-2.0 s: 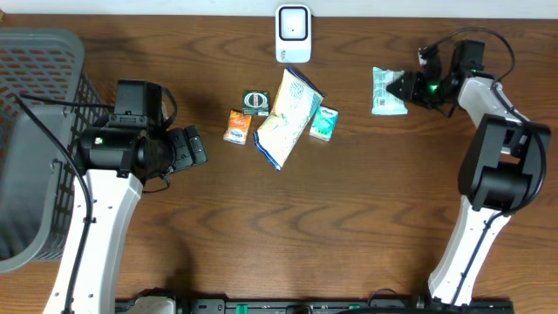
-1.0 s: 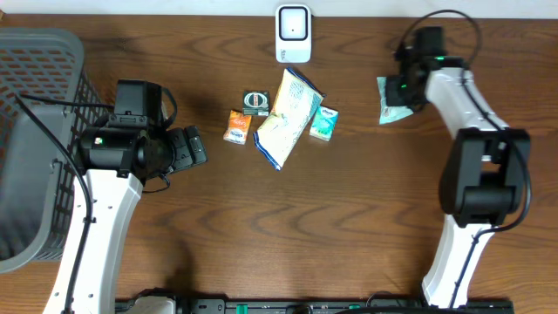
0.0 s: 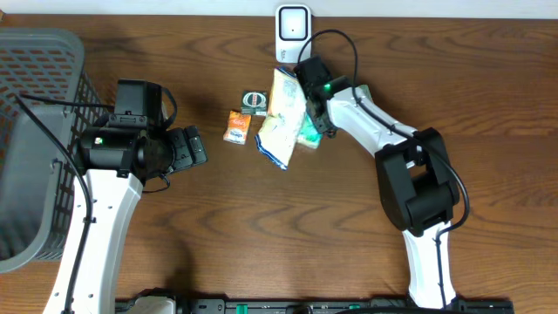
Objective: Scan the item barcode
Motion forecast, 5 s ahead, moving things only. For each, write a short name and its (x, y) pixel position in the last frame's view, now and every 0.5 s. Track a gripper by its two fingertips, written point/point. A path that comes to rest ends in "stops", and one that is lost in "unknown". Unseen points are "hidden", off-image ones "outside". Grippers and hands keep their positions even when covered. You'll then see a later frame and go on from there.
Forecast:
light teal wipes packet: (357, 103) (363, 108) (361, 108) (347, 72) (324, 41) (295, 13) (288, 4) (317, 11) (399, 37) (466, 66) (510, 92)
robot's right gripper: (330, 119)/(346, 110) (345, 105)/(366, 98) (354, 108)/(370, 104) (356, 93)/(357, 93) (312, 12)/(313, 12) (288, 2)/(289, 1) (291, 7)/(293, 6) (312, 0)/(314, 0) (411, 22)/(412, 22) (495, 68)/(523, 79) (467, 72)/(486, 83)

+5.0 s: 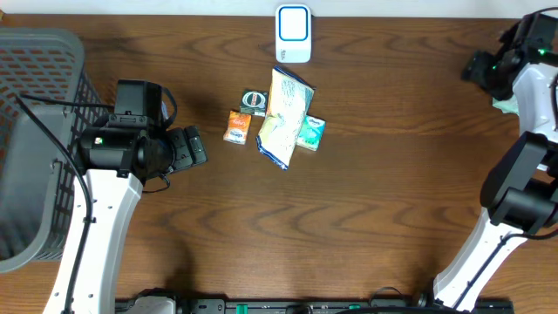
light teal wipes packet: (510, 92) (521, 94) (510, 93) (512, 98) (544, 112) hidden hidden (556, 126) stops
robot's right gripper: (467, 72)/(486, 83) (469, 90)/(473, 92) (486, 54)/(488, 55) (484, 78)/(484, 78) (524, 98)/(525, 99) outside (537, 76)/outside (411, 64)/(428, 81) (333, 87)/(351, 91) (305, 123)/(317, 121) (303, 132)/(315, 130)

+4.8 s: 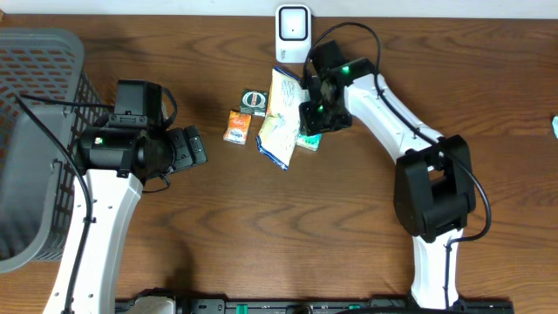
teal tissue pack: (310, 133) (310, 133) (310, 133) (317, 137) (350, 148) (350, 148) (350, 149) (333, 142) (316, 136) (317, 149) (333, 152)
robot's right gripper: (302, 132)/(315, 130) (310, 128)/(310, 128) (308, 125)/(308, 125) (313, 138)/(313, 138) (351, 143)/(351, 143) (327, 142)/(348, 140) (336, 151)/(355, 148) (347, 149)/(347, 149) (312, 137)/(312, 137) (319, 149)/(319, 149) (355, 143)/(362, 146)

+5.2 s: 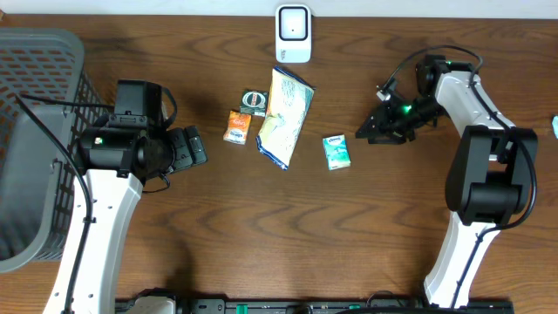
teal tissue pack: (337, 152) (332, 153) (327, 154) (328, 151) (340, 138) (351, 125) (340, 127) (334, 130) (330, 133) (326, 136) (328, 141)
robot's right gripper: (357, 135)/(368, 140) (336, 148)/(352, 149) (339, 154)/(339, 154) (335, 141)/(335, 141) (359, 137)/(359, 137) (357, 125)/(357, 125) (343, 128)/(343, 128) (338, 129)/(338, 129) (337, 129)/(337, 129) (328, 135)/(328, 135) (325, 137)/(325, 137)

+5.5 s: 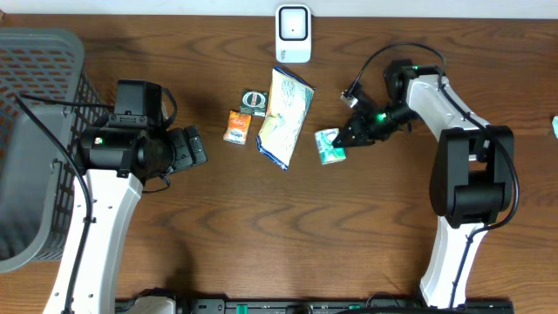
teal tissue pack: (330, 147) (366, 137) (367, 126) (353, 108) (338, 56) (346, 72) (348, 72) (348, 73) (345, 77) (341, 86) (342, 86)
robot's right gripper: (336, 144)/(336, 144) (372, 133)/(372, 133) (369, 121)/(369, 121) (357, 105)/(357, 105) (342, 55)/(345, 54) (332, 17)/(337, 16) (363, 37)/(372, 36) (351, 53)/(361, 52) (347, 72)/(357, 70) (335, 85)/(362, 81) (343, 77)/(354, 74)

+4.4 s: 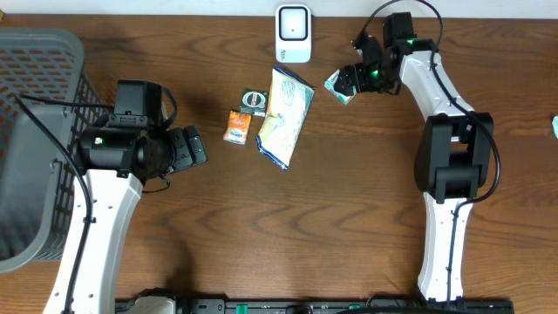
teal tissue pack: (341, 86) (341, 86) (340, 87) (338, 87) hidden hidden hidden hidden hidden (397, 45) (507, 103)
robot's right gripper: (336, 87)/(363, 83) (342, 76)/(354, 74) (341, 85)/(347, 83) (343, 81)/(343, 81) (351, 75)/(351, 75) (323, 46)/(323, 46) (305, 4)/(305, 4) (300, 2)/(300, 2) (306, 5)/(306, 5) (411, 37)/(411, 37) (513, 91)/(513, 91)

